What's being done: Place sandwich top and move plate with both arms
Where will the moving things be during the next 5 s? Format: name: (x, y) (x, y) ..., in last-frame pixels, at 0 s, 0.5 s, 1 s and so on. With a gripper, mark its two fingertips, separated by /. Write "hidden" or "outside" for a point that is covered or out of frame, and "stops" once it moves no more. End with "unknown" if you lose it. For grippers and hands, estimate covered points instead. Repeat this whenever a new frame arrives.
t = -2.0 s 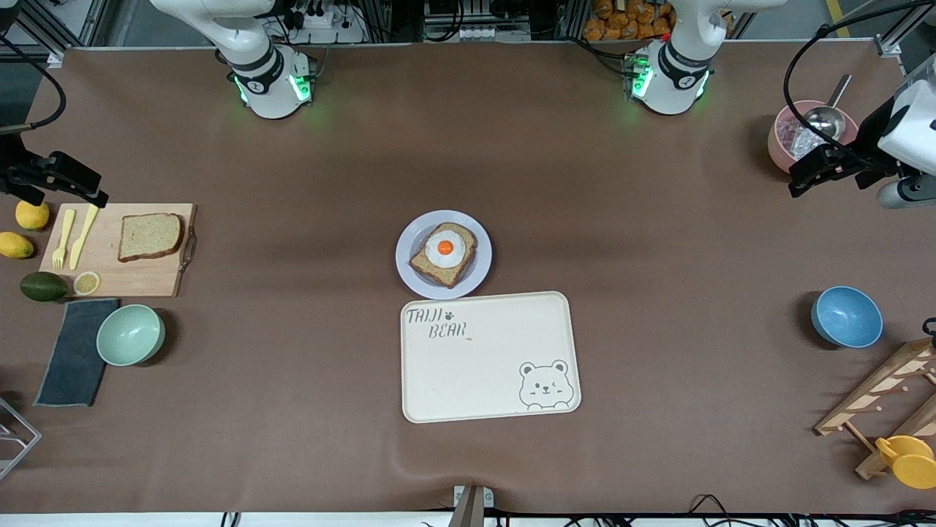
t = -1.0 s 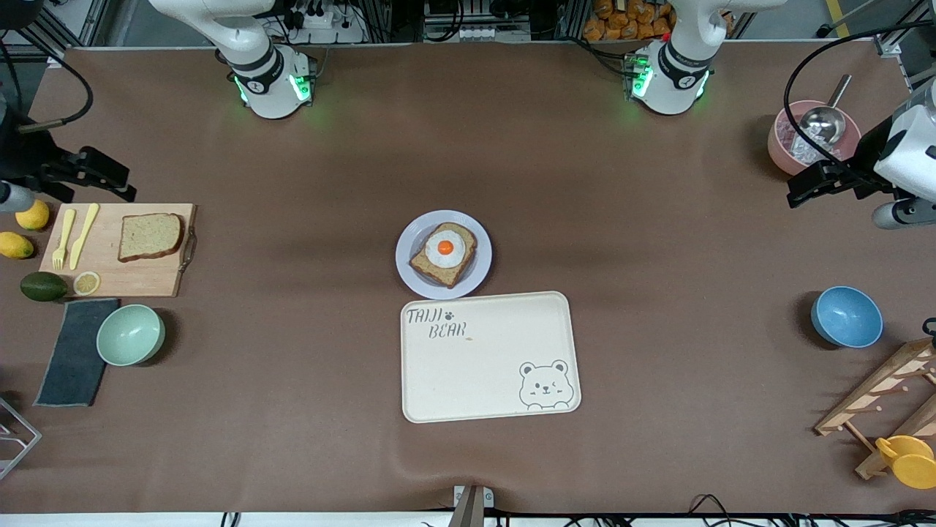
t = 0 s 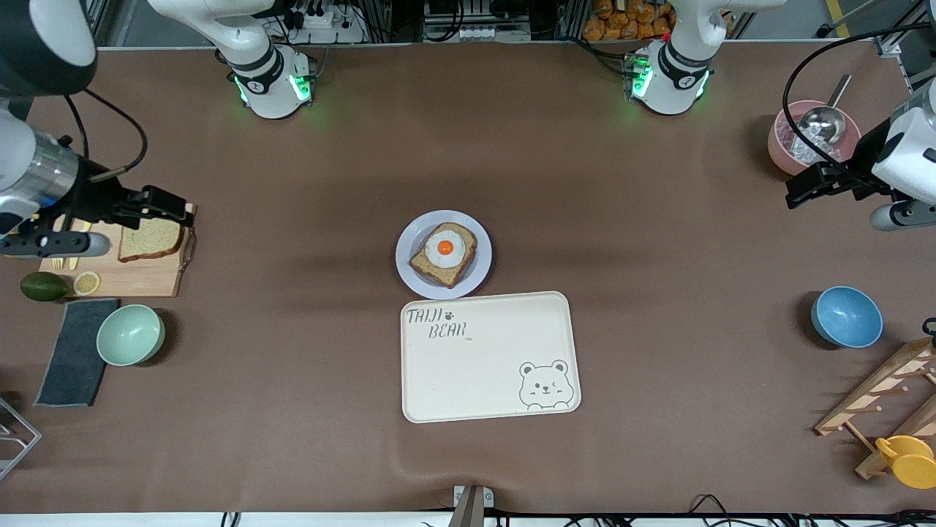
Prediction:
robot's right gripper: (139, 224)/(188, 221) (86, 239)/(124, 241) (35, 242)/(73, 243) (51, 253)/(84, 250) (80, 256)/(101, 251) (108, 263)/(123, 257) (105, 255)/(117, 249) (110, 255)/(122, 248) (112, 253)/(124, 247) (119, 252)/(124, 249) (122, 250)/(123, 249)

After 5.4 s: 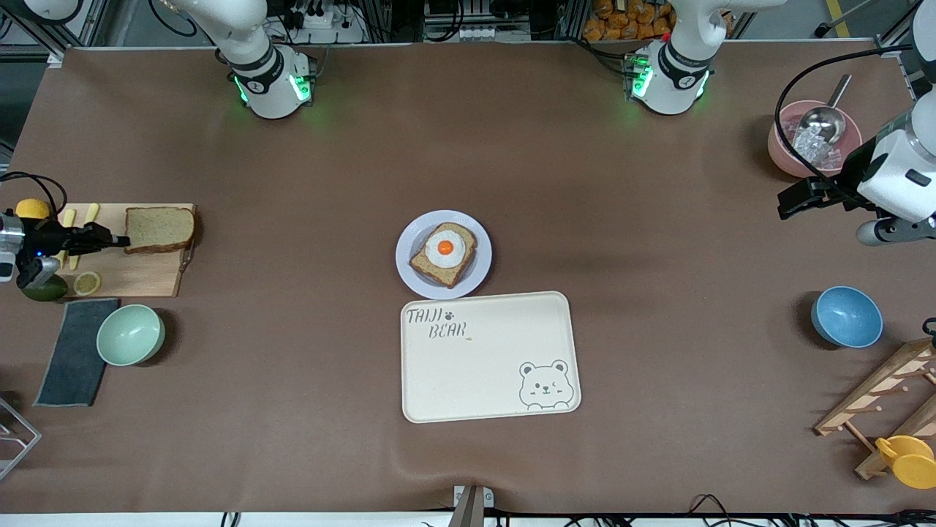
plain bread slice: (159, 230) (183, 231) (222, 238) (286, 256) (356, 264) (403, 266) (425, 261) (441, 255) (447, 252) stops
robot's right gripper: (128, 242)/(128, 241) (144, 241)/(144, 241) (188, 254)/(188, 254) (253, 275)/(254, 275) (324, 277)/(324, 276) (379, 279)/(379, 279) (404, 271)/(405, 271) (418, 267)/(418, 267) stops

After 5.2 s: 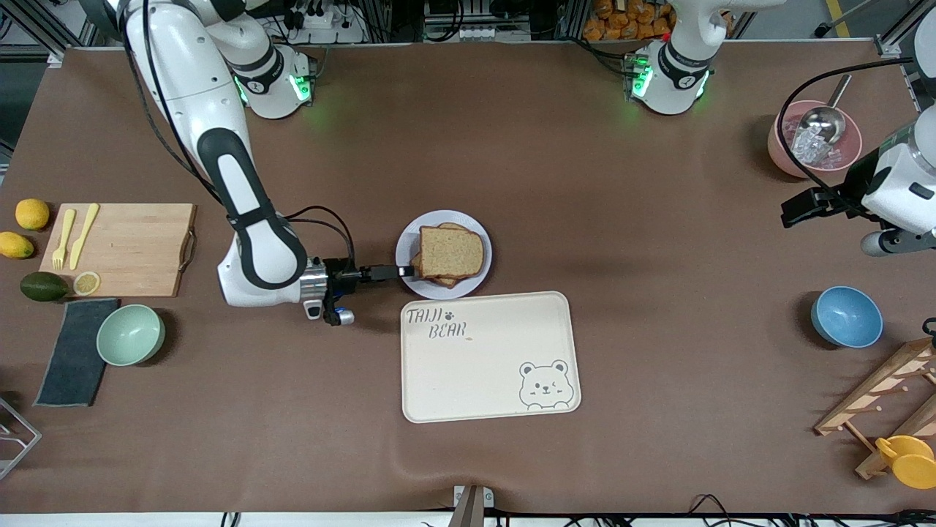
robot's left gripper: (786, 222)/(844, 213) (783, 224)/(841, 215) (776, 223)/(833, 215) (756, 230)/(812, 224) (725, 248)/(777, 243) (653, 279)/(692, 271) (586, 270)/(617, 263) (550, 273)/(576, 271) (524, 268)/(541, 271) (519, 267)/(531, 270) (506, 261)/(515, 264)
robot's right gripper: (404, 270)/(416, 268) (345, 292)/(364, 288) (255, 315)/(278, 307) (189, 327)/(217, 315) (117, 328)/(153, 316) (104, 306)/(151, 299) (59, 287)/(112, 281) (77, 271)/(127, 265) (84, 266)/(134, 259) (88, 257)/(138, 250) (83, 259)/(135, 250)

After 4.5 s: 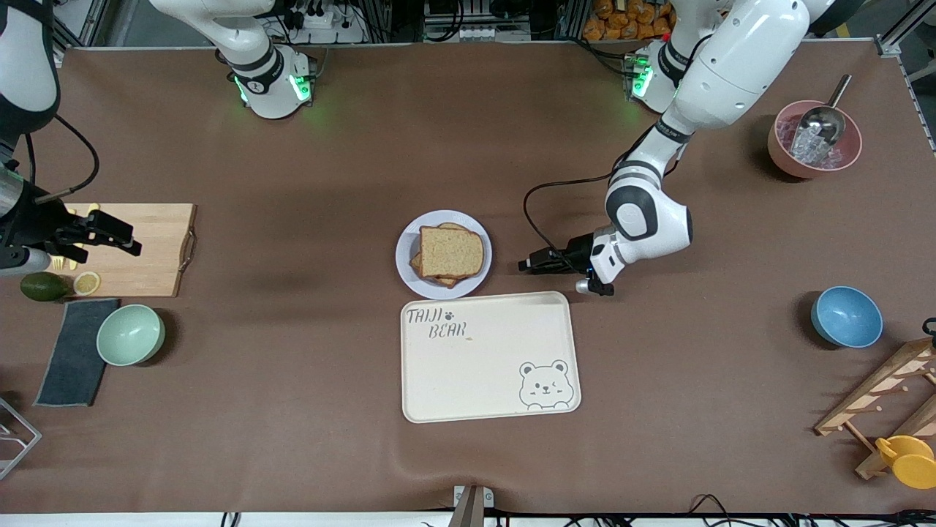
plain bread slice: (450, 252) (450, 252) (450, 252) (450, 252) (450, 252) (450, 252) (450, 252) (450, 252) (448, 252) (444, 255) (437, 265)
robot's left gripper: (520, 267)/(532, 270) (507, 262)/(516, 264) (500, 259)/(509, 263) (497, 260)/(504, 264) (494, 262)/(501, 266) (488, 258)/(494, 262) (487, 259)/(492, 263) (485, 260)/(489, 263) (480, 262)/(482, 263) (476, 263)/(477, 264) (472, 271)/(473, 272)
robot's right gripper: (88, 258)/(137, 251) (84, 258)/(136, 249) (62, 261)/(118, 252) (33, 261)/(96, 252) (29, 231)/(91, 225) (39, 223)/(98, 222) stops

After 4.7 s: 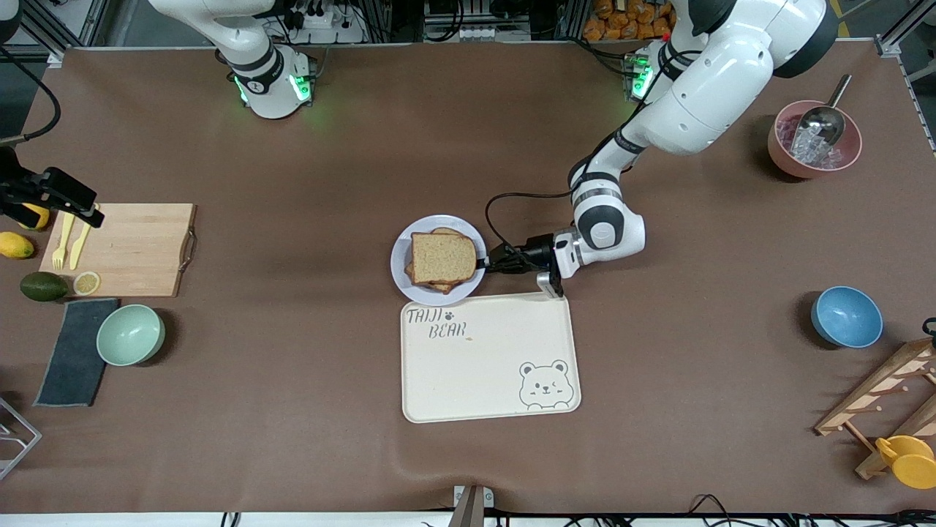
plain bread slice: (443, 258) (434, 270) (432, 276) (431, 282) (444, 316) (464, 347) (492, 367) (500, 365) (507, 363) stops
pale round plate: (439, 261) (431, 273) (427, 279) (424, 285) (437, 316) (456, 345) (487, 366) (495, 363) (502, 362) stops
bread slice with fried egg: (439, 261) (433, 271) (430, 277) (426, 284) (440, 314) (459, 344) (489, 364) (497, 362) (503, 360) stops
robot's left gripper: (475, 266)/(476, 266) (469, 274)/(470, 274) (467, 276)/(468, 276) (467, 282)/(467, 283) (484, 315)/(484, 315) (502, 341)/(502, 341) (530, 362)/(531, 362) (535, 361)/(535, 361) (543, 358)/(543, 358) (546, 358)/(551, 359) (562, 357)/(571, 359)

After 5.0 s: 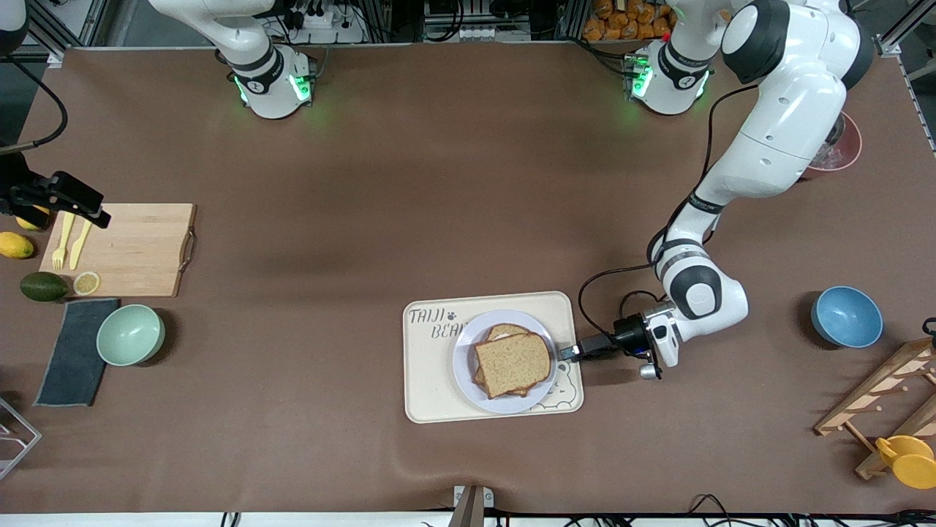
robot's left gripper: (562, 357)/(571, 359) (566, 360)/(575, 359) (580, 358)/(594, 357) (633, 334)/(657, 337) (686, 292)/(726, 305) (781, 282)/(837, 295) (802, 255)/(857, 266) (798, 221)/(858, 233) (808, 201)/(870, 203) (813, 197)/(875, 194) (817, 196)/(878, 193)

